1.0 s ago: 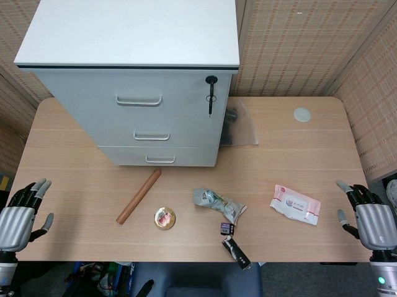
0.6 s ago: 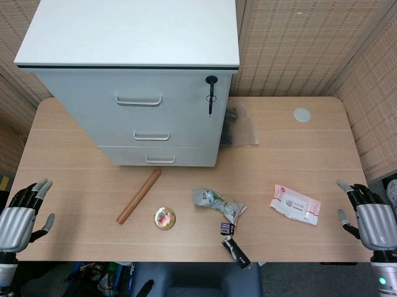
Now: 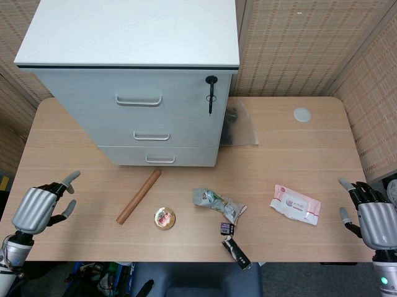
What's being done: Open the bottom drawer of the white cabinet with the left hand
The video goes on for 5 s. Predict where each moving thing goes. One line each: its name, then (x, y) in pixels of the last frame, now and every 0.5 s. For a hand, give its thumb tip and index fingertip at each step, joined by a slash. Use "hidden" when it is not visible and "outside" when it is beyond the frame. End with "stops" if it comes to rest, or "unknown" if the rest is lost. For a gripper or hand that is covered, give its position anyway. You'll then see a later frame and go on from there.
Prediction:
white bottom drawer: (159, 156) (159, 156) (159, 156) (159, 156) (159, 156) (159, 158) (159, 162) (158, 166) (158, 170) (157, 173) (157, 174)
left robot hand: (74, 200)/(79, 172) (110, 189)/(128, 174) (132, 181)/(151, 165) (139, 175)/(156, 160) (143, 173)/(158, 159) (144, 175)/(160, 162) (144, 184)/(160, 171) (142, 192)/(159, 179) (140, 199)/(159, 186) (138, 206)/(157, 192) (136, 207)/(156, 193)

